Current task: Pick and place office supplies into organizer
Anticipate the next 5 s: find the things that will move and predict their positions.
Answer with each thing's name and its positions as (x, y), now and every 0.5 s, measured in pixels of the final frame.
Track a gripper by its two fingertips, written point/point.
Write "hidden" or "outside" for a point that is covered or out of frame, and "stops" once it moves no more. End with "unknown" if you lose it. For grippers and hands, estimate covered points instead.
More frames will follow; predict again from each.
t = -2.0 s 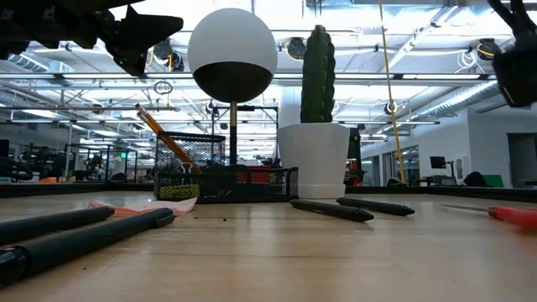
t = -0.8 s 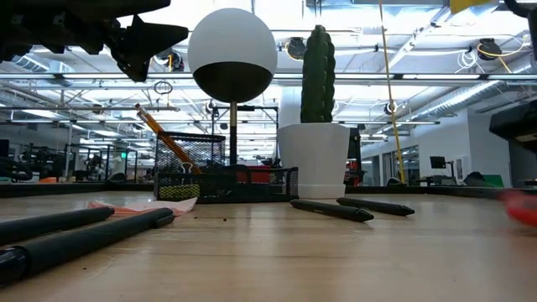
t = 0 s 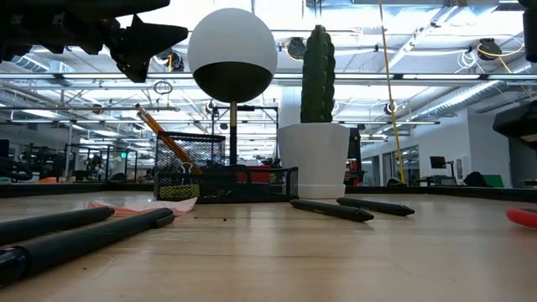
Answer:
red-handled scissors: (527, 217) (440, 151) (347, 57) (279, 19) (242, 25) (212, 36) (198, 59) (201, 85) (189, 112) (170, 136) (170, 137)
robot's left gripper: (186, 33)/(168, 2) (186, 33)/(168, 2) (186, 9)/outside (148, 4)/outside (133, 8)/outside (132, 16)/(131, 3) (132, 18)/(131, 4) stops
robot's right gripper: outside (419, 121)/(416, 122) outside outside outside outside (194, 12)/(194, 13) (192, 39)/(192, 41) (190, 56)/(192, 61) (187, 57)/(192, 70) (173, 41)/(174, 58)

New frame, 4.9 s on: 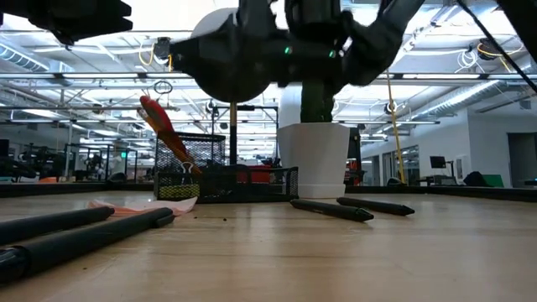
black pen: (375, 206) (375, 206) (375, 206) (375, 206) (375, 206) (367, 206) (359, 205) (351, 205) (327, 143) (304, 80) (273, 43)
robot's left gripper: (132, 23)/(130, 10) (132, 20)/(127, 5) (132, 20)/(126, 3) (132, 19)/outside (132, 19)/outside (132, 18)/outside (131, 14)/outside (130, 13)/outside (132, 0)/outside (143, 12)/outside (179, 22)/outside
robot's right gripper: (173, 51)/(177, 64) (214, 100)/(216, 107) (279, 134)/(282, 135) (366, 106)/(370, 107) (406, 168)/(415, 171) (377, 195)/(389, 197) (381, 226)/(391, 224) (395, 231)/(396, 230) (384, 186)/(386, 185) (341, 93)/(342, 93) (289, 43)/(290, 45)

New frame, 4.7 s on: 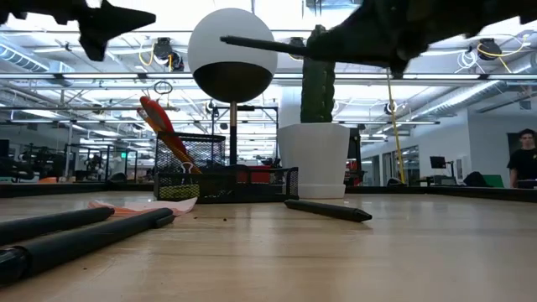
black pen: (281, 48) (268, 39) (254, 31) (248, 30) (248, 24) (245, 24) (230, 34) (201, 60) (187, 89) (188, 114) (190, 151)
robot's left gripper: (155, 17)/outside (189, 32)/outside (210, 38)/(206, 5) (238, 24)/outside (236, 20)/outside (234, 17)/(233, 12) (221, 26)/(220, 22) (186, 49)/(186, 46) (182, 78)/(184, 76) (182, 89)/(184, 85) (184, 81)/(186, 77)
robot's right gripper: (311, 55)/(312, 57) (281, 33)/(282, 35) (274, 37)/(276, 38) (269, 39)/(270, 41) (269, 36)/(270, 38) (268, 35)/(270, 41) (286, 56)/(286, 64) (297, 68)/(296, 75) (297, 67)/(296, 74) (297, 67)/(296, 74) (302, 81)/(301, 87)

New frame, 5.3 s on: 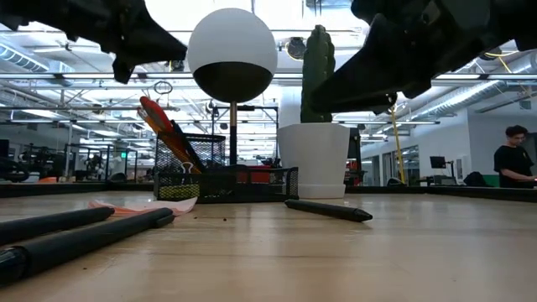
black pen: (329, 211) (329, 211) (329, 211) (322, 210) (306, 209) (306, 209) (277, 117) (251, 40) (236, 23) (223, 10) (221, 8)
robot's left gripper: (185, 56)/(186, 51) (177, 40)/(176, 34) (178, 49)/(178, 44) (179, 46)/(179, 40) (178, 47)/(178, 41) (178, 45)/(176, 35) (181, 40)/(177, 12) outside (189, 6)/outside (193, 4)/outside outside
robot's right gripper: (311, 99)/(311, 106) (315, 136)/(324, 153) (302, 174)/(321, 170) (336, 226)/(352, 220) (363, 242)/(365, 241) (352, 220)/(354, 219) (324, 165)/(326, 165) (278, 29)/(279, 31) (245, 22)/(247, 24) (238, 19)/(240, 21) (233, 18)/(235, 21)

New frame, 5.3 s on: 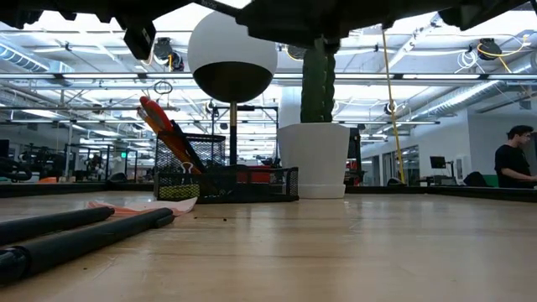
black pen: (220, 8) (195, 32) (180, 79) (179, 95) (189, 150) (196, 146) stops
robot's left gripper: outside (177, 25)/(177, 20) (166, 68)/(167, 65) (169, 85)/(171, 81) (170, 85)/(172, 79) (172, 75)/(174, 68) (165, 69)/(166, 61) (160, 61)/(158, 52) (141, 7)/outside outside outside
robot's right gripper: (237, 23)/(248, 33) (266, 12)/(281, 19) (271, 3)/(285, 11) (269, 7)/(283, 15) (269, 7)/(283, 15) (269, 11)/(283, 18) (260, 79)/(269, 86) (243, 122)/(256, 139) (223, 145)/(239, 164) (200, 169)/(220, 183) (184, 200)/(204, 215)

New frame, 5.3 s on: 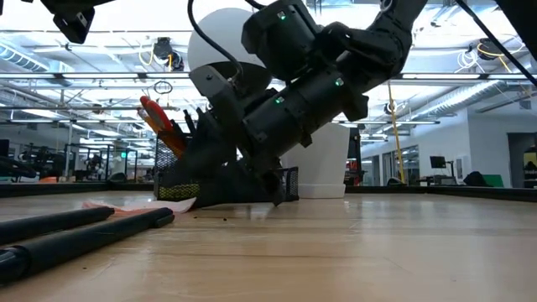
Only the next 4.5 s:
pink sticky notes: (141, 207) (131, 207) (144, 190) (187, 163) (224, 153) (252, 155) (259, 162) (255, 170) (260, 178) (261, 193)
robot's left gripper: outside outside outside outside outside (136, 16)/(131, 4) stops
robot's right gripper: (189, 217)/(211, 232) (208, 237)/(214, 240) (201, 204)/(202, 204) (226, 137)/(226, 137) (274, 105)/(274, 105) (281, 123)/(281, 123) (270, 133)/(270, 133) (269, 144)/(269, 144) (272, 149)/(272, 148) (255, 137)/(255, 132)

